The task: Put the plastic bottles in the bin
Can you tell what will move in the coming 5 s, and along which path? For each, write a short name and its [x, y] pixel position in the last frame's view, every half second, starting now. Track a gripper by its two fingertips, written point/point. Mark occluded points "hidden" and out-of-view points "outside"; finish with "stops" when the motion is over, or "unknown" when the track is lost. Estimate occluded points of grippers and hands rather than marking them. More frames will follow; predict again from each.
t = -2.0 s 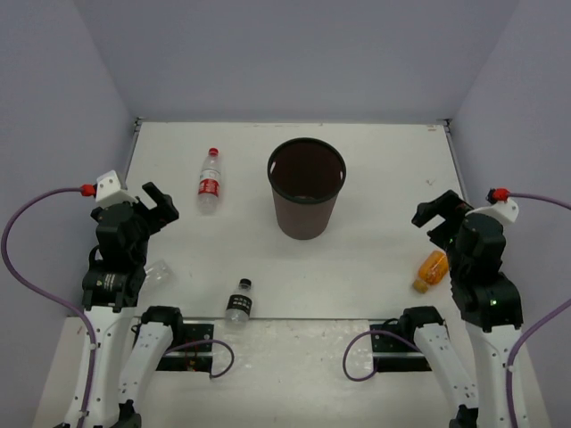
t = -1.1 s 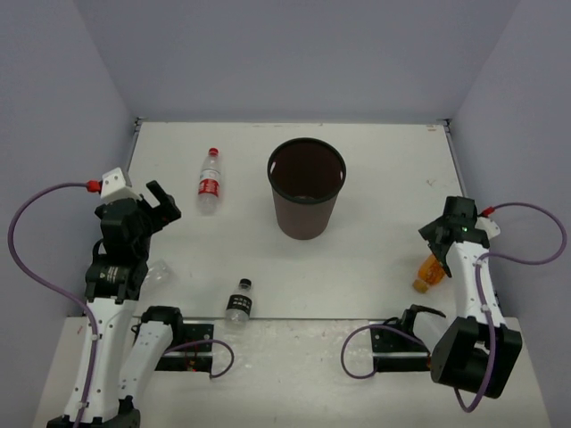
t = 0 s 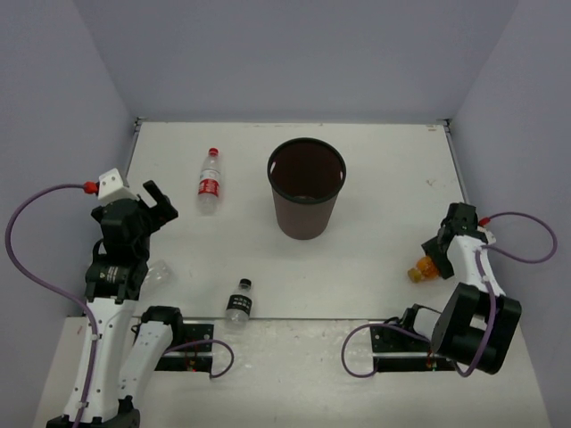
orange bottle: [429, 267] [387, 203] [340, 141] [315, 169] [307, 196] [303, 197] [306, 200] [313, 198] stops
small bottle with black label: [239, 305] [239, 305] [239, 305] [239, 305] [239, 305] [239, 305] [240, 309] [243, 321] [241, 317] hidden hidden
robot's left gripper: [133, 213]/[166, 197] [136, 214]/[169, 198] [135, 215]/[168, 199] [138, 217]/[171, 201] [139, 220]/[172, 205] [179, 221]/[209, 213] [235, 277]/[264, 277] [228, 305]/[260, 302] [232, 323]/[255, 322] [253, 291]/[274, 290] [259, 205]/[283, 204]
robot's right gripper: [430, 257]/[442, 274] [407, 189]/[424, 199] [324, 128]/[346, 124] [300, 147]/[328, 145] [308, 138]/[341, 138] [367, 171]/[399, 182] [378, 197]/[409, 211] [377, 214]/[408, 227] [376, 215]/[407, 229] [373, 224]/[402, 238] [370, 221]/[400, 235]

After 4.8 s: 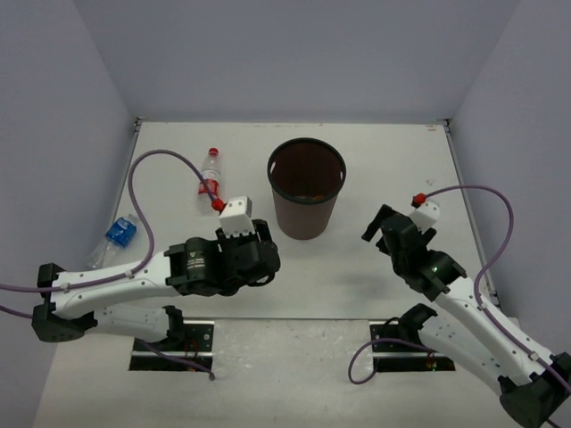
small bottle with black label: hidden [278, 162] [302, 166] [301, 194] [301, 196] [301, 196] [301, 196] [301, 196] [301, 196] hidden hidden
bottle with red cap and label: [210, 182] [210, 182] [210, 182] [210, 182] [210, 182] [210, 182] [210, 182] [216, 178] [269, 118] [319, 149] [311, 176]
robot's left gripper: [252, 249]/[275, 246] [270, 145]/[295, 144] [298, 142]/[322, 147] [285, 150]/[319, 159] [215, 131]/[251, 128] [201, 160]/[230, 157] [199, 183]/[226, 180] [207, 185]/[219, 185] [252, 122]/[266, 127] [316, 155]/[328, 163] [302, 147]/[331, 162]
robot's right gripper: [371, 225]/[401, 239] [370, 222]/[400, 235] [372, 224]/[401, 237] [372, 225]/[401, 238] [371, 226]/[400, 239] [371, 226]/[400, 239] [366, 231]/[397, 242] [366, 231]/[397, 242] [367, 224]/[398, 236] [375, 205]/[407, 219] [376, 207]/[407, 222]

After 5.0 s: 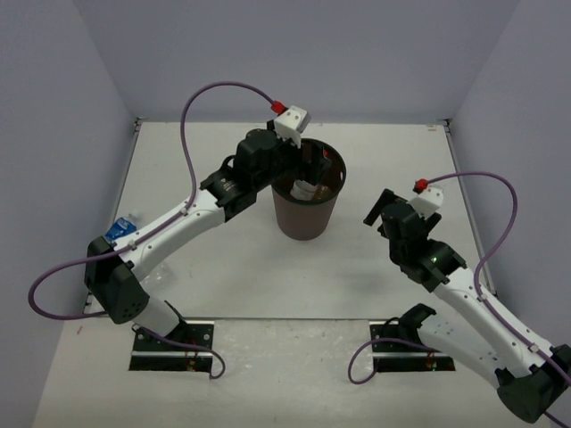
orange bottle: [321, 193] [316, 191] [311, 189] stops
bottle with red cap and label: [310, 177] [303, 192] [321, 190] [325, 185] stops
clear unlabelled bottle: [137, 285] [137, 285] [137, 285] [139, 288] [155, 304] [162, 294] [166, 280] [170, 273] [174, 269] [185, 177] [306, 119]
robot's left gripper: [301, 146]/[330, 161] [256, 140]/[291, 140] [163, 204]/[184, 177] [123, 283]/[126, 251] [131, 293]/[135, 262] [114, 268]/[119, 234] [141, 285]/[150, 253] [158, 280]/[169, 251] [164, 272]/[171, 255] [170, 181]/[182, 168] [304, 101]/[325, 108]
robot's right gripper: [376, 207]/[407, 222] [375, 209]/[406, 223] [375, 209]/[407, 223] [373, 210]/[405, 223] [370, 213]/[402, 225] [368, 215]/[400, 226] [366, 215]/[398, 226] [367, 214]/[399, 226] [370, 213]/[402, 225] stops

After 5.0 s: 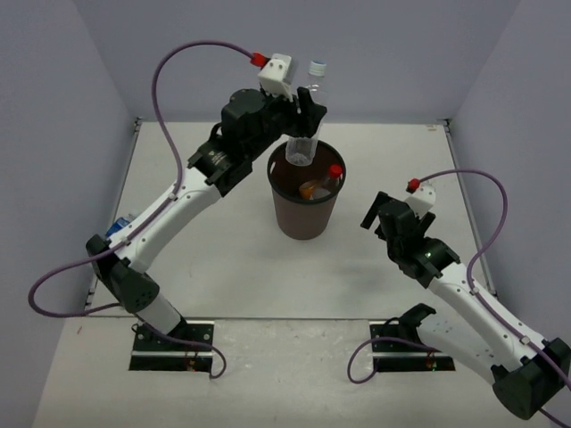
bottle with red cap and label: [325, 185] [324, 187] [313, 197] stops
clear unlabelled bottle: [307, 116] [300, 156] [308, 174] stops
bottle with blue label: [113, 242] [113, 242] [113, 242] hidden hidden [113, 242] [112, 240] [114, 242] [131, 215] [199, 107] [253, 123]
robot's left gripper: [304, 101]/[325, 108] [298, 136]/[318, 148] [286, 125]/[316, 144] [166, 120]/[203, 113] [129, 223]/[147, 195] [114, 263]/[119, 232] [113, 261]/[110, 231] [116, 260]/[112, 232] [132, 222]/[135, 206] [206, 92]/[222, 96] [301, 116]/[318, 127]
robot's right gripper: [372, 212]/[403, 225] [372, 211]/[403, 224] [371, 212]/[402, 225] [370, 212]/[401, 224] [369, 212]/[401, 224] [374, 215]/[405, 229] [376, 211]/[406, 225] [378, 215]/[409, 230] [377, 215]/[408, 230] [378, 221]/[409, 235] [382, 224]/[412, 238]

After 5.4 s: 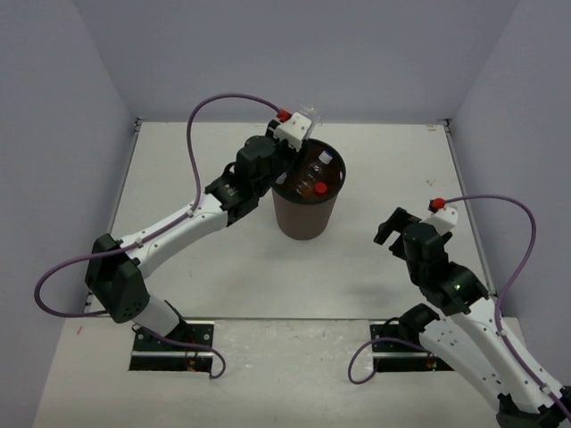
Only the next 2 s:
bottle with blue label: [296, 143] [292, 157] [289, 161] stops
robot's left gripper: [289, 135]/[305, 146] [281, 132]/[310, 150] [228, 121]/[267, 124] [182, 202]/[214, 191] [179, 212]/[209, 198]

